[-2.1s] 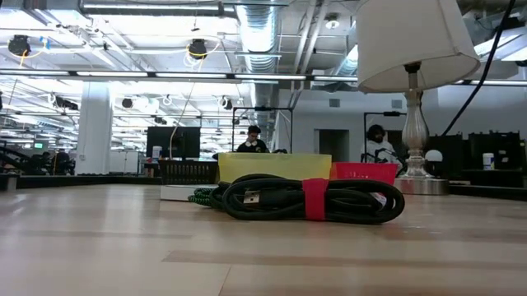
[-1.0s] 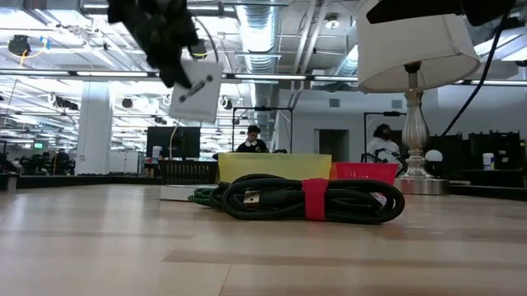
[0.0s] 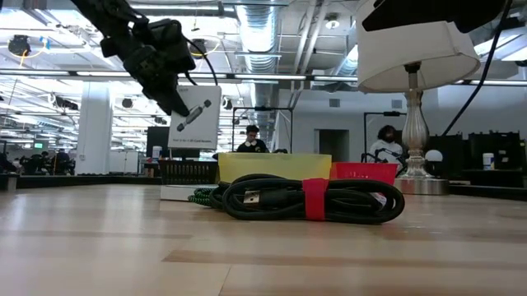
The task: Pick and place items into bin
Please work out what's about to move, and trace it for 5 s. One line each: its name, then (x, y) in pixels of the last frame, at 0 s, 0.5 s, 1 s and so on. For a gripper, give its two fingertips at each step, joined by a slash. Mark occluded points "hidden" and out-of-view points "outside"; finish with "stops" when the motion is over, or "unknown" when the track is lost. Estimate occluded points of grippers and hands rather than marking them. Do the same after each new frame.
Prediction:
white card reader box: (194, 118) (197, 119) (196, 122) (193, 131) (193, 141) (192, 150) (192, 158) (192, 158) (190, 167) hidden hidden
robot's left gripper: (190, 115)/(188, 114) (192, 119)/(191, 118) (192, 119)/(190, 117) (188, 131)/(185, 129) (193, 131)/(190, 129) (195, 132)/(193, 131) (196, 131)/(194, 132) (197, 130)/(196, 131) (198, 129)/(196, 132) (200, 129)/(197, 131) (172, 144)/(160, 139)
robot's right gripper: (365, 27)/(375, 9) (365, 27)/(375, 10) (365, 27)/(375, 10) (365, 27)/(375, 10) (365, 27)/(375, 10) (365, 27)/(375, 10) (360, 31)/(371, 14) (359, 32)/(370, 15) (359, 32)/(370, 15) (359, 32)/(370, 15) (348, 45)/(356, 26)

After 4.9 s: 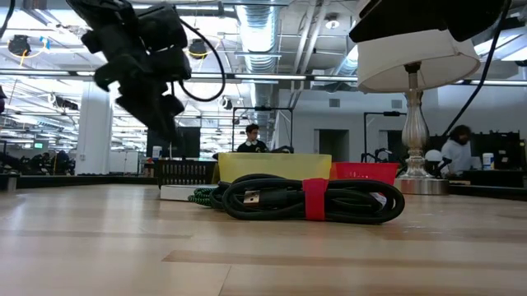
flat white box: (194, 193) (194, 193) (194, 193) (194, 193) (194, 193) (194, 193) (198, 193) (192, 193) (179, 194) (175, 195) (174, 195)
robot's left gripper: (178, 141)/(167, 136) (155, 140)/(135, 132) (183, 140)/(166, 137) (190, 156)/(173, 168) (189, 167)/(170, 183) (190, 191)/(173, 211) (176, 208)/(174, 210) (157, 210)/(157, 210) (144, 194)/(144, 194) (156, 164)/(156, 164) (158, 162)/(153, 168)
robot's right gripper: (352, 38)/(360, 20) (340, 73)/(344, 54) (353, 83)/(356, 63) (370, 80)/(374, 60) stops

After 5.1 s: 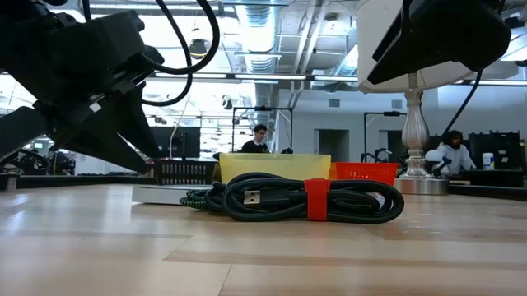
flat white box: (174, 195) (174, 195) (174, 195) (191, 192) (186, 190) (174, 190) (173, 193) (173, 193) (174, 193) (178, 192) (181, 175)
robot's left gripper: (160, 160)/(151, 171) (168, 163)/(145, 187) (167, 191)/(145, 213) (184, 228)/(182, 230) (179, 224)/(179, 224) (163, 182)/(163, 183) (175, 142)/(175, 142) (165, 159)/(162, 164) (155, 177)/(142, 196) (153, 218)/(152, 220) (130, 206)/(130, 206)

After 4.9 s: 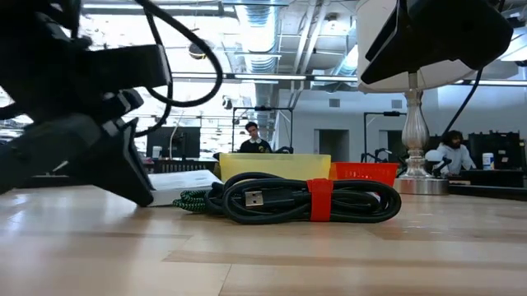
flat white box: (180, 187) (182, 126) (196, 113) (195, 123) (193, 146) (193, 145) (194, 143) (194, 144) hidden hidden hidden
robot's left gripper: (137, 215)/(137, 215) (155, 137)/(155, 137) (174, 121)/(174, 121) (175, 123)/(175, 123) (167, 146)/(167, 146) (169, 144)/(169, 144) (172, 144)/(172, 144) (175, 141)/(173, 145) (174, 134)/(170, 140) (157, 107)/(158, 110) (141, 111)/(141, 111)
robot's right gripper: (364, 80)/(368, 60) (364, 80)/(368, 60) (362, 77)/(366, 58) (360, 79)/(364, 59) (354, 83)/(360, 63) (353, 83)/(359, 64) (353, 83)/(359, 64) (353, 83)/(359, 64) (355, 86)/(360, 67) (381, 141)/(352, 123) (345, 143)/(317, 138)

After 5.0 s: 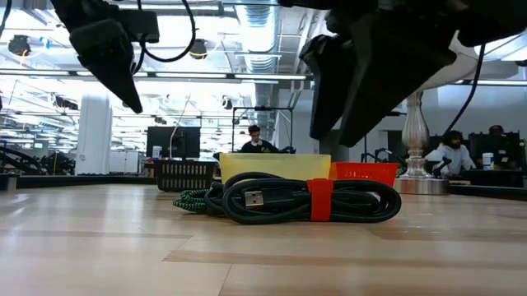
black USB cable with red strap: (312, 201) (312, 201) (313, 201) (314, 201) (315, 201) (317, 200) (318, 200) (319, 200) (319, 200) (319, 200) (325, 188)
robot's right gripper: (345, 143)/(317, 138) (345, 132)/(314, 129) (359, 145)/(334, 134) (360, 195)/(341, 180) (341, 189)/(340, 188) (362, 177)/(362, 177) (355, 100)/(355, 100) (381, 160)/(361, 148) (381, 183)/(365, 169) (380, 209)/(376, 205) (396, 227)/(395, 225)

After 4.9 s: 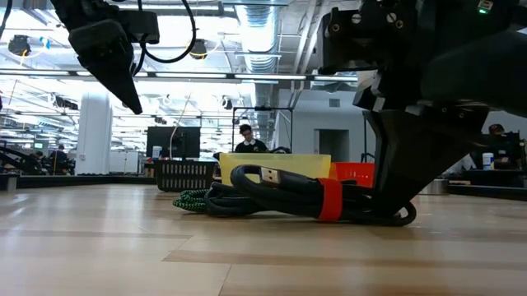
black USB cable with red strap: (322, 197) (335, 153) (282, 88) hidden hidden hidden hidden hidden hidden hidden hidden
bundled black cable: (289, 200) (289, 200) (289, 200) (289, 200) (289, 200) (289, 200) (289, 200) (289, 200) (289, 200) (294, 198) (315, 182)
robot's right gripper: (394, 230)/(392, 228) (398, 161)/(398, 161) (319, 90)/(318, 90) (300, 120)/(300, 119) (300, 131)/(300, 126) (300, 117)/(293, 114) (250, 82)/(247, 87) (257, 138)/(253, 136) (265, 190)/(259, 181) (277, 243)/(272, 233) (291, 175)/(289, 173)

